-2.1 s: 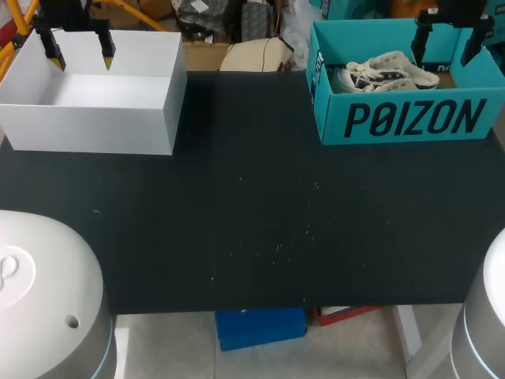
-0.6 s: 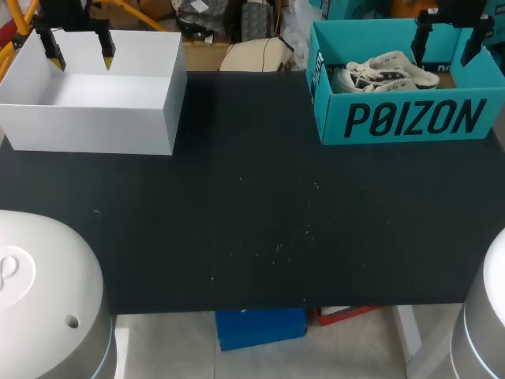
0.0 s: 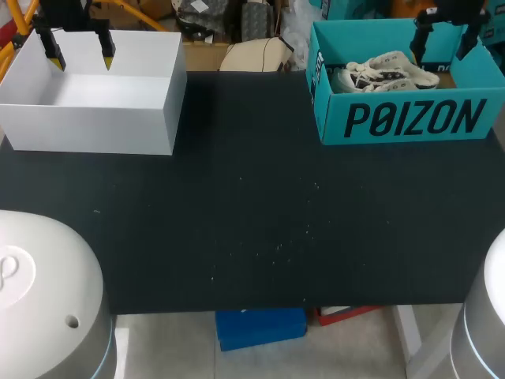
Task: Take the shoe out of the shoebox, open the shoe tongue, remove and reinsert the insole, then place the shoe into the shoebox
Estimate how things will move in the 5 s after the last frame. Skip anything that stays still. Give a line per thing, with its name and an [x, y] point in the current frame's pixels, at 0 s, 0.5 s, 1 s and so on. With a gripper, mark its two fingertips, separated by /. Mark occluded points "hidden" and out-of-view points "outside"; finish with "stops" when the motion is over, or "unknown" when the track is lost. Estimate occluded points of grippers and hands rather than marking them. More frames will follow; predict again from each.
black and white canvas sneaker: [387, 97] [387, 97] [387, 97] [387, 97] [387, 97] [387, 97] [387, 97] [387, 97] [388, 96] [412, 80] [408, 68]
robot's right gripper: [418, 64]/[455, 59] [427, 67]/[453, 51] [428, 76]/[435, 52] [409, 68]/[407, 51] [401, 81]/[400, 71] [399, 86]/[397, 78] [396, 92]/[395, 86] [395, 103]/[393, 97] [391, 102]/[391, 101] [411, 74]/[411, 74] [434, 36]/[434, 35]

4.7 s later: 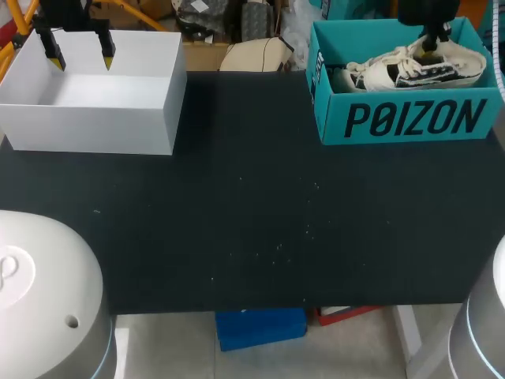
black and white canvas sneaker: [425, 69] [397, 68] [360, 80] [295, 145] [258, 190] [250, 203] stops
robot's right gripper: [424, 55]/[424, 55] [425, 31]/[425, 31] [359, 64]/[359, 64] [293, 128]/[293, 128] [258, 175]/[258, 174] [247, 191]/[247, 182] [248, 171]/[248, 157] [280, 176]/[274, 143] [309, 176]/[302, 143] stops

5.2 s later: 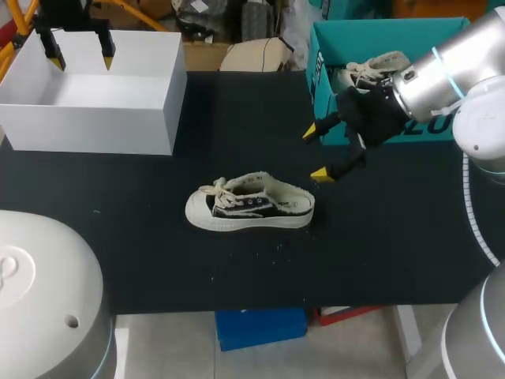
robot's left gripper: [65, 67]/[106, 67] [65, 67]/[106, 67] [65, 67]/[106, 67] [65, 67]/[106, 67] [65, 67]/[106, 67] [65, 67]/[106, 67] [70, 65]/[113, 65] [105, 84]/[149, 83] [124, 101]/[167, 103] [124, 101]/[167, 103] [142, 108]/[185, 110]
robot's right gripper: [311, 177]/[304, 144] [306, 189]/[305, 155] [301, 206]/[303, 174] [298, 217]/[299, 186] [291, 222]/[293, 192] [288, 224]/[290, 195] stops

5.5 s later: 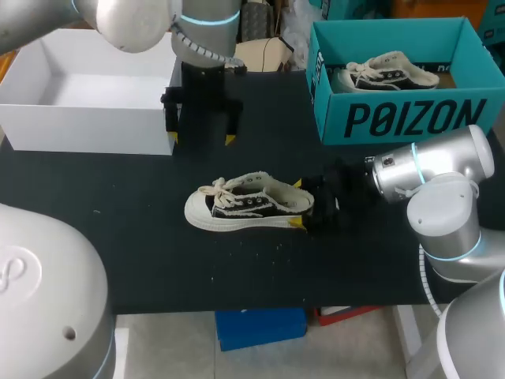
robot's left gripper: [178, 138]/[221, 141] [185, 143]/[229, 148] [194, 146]/[237, 151] [218, 175]/[260, 180] [229, 182]/[270, 188] [234, 194]/[272, 202] [236, 190]/[272, 203] [249, 198]/[260, 203] [256, 193]/[257, 194] [248, 183]/[249, 183] [233, 183]/[234, 184]

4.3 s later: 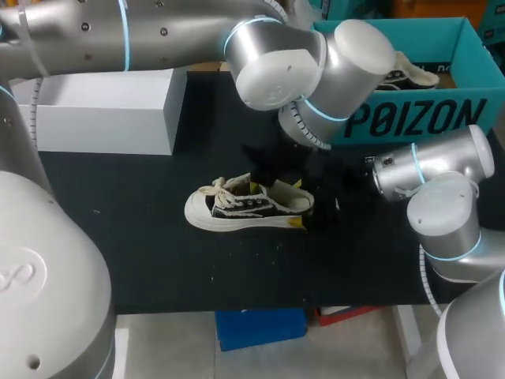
robot's left gripper: [252, 188]/[253, 188] [240, 181]/[241, 182] [223, 182]/[224, 182] [207, 188]/[208, 189] [187, 193]/[200, 196] [158, 189]/[197, 195] [147, 202]/[187, 206] [145, 208]/[184, 212] [176, 190]/[198, 196] [222, 176]/[222, 176] [231, 175]/[231, 175]

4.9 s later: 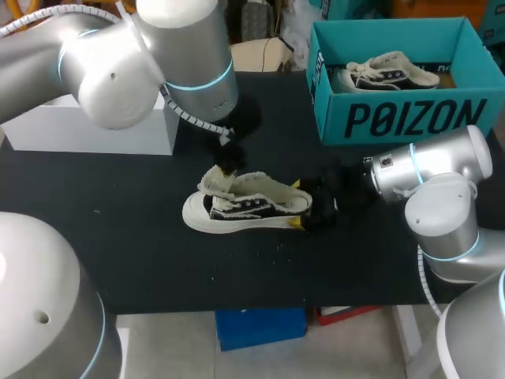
robot's left gripper: [231, 174]/[231, 174] [227, 179]/[227, 179] [245, 173]/[245, 173] [238, 177]/[238, 177] [253, 172]/[253, 172] [261, 188]/[261, 188] [264, 206]/[264, 206] [262, 218]/[262, 218] [262, 221]/[262, 221] [262, 215]/[264, 223] [256, 215]/[258, 224]

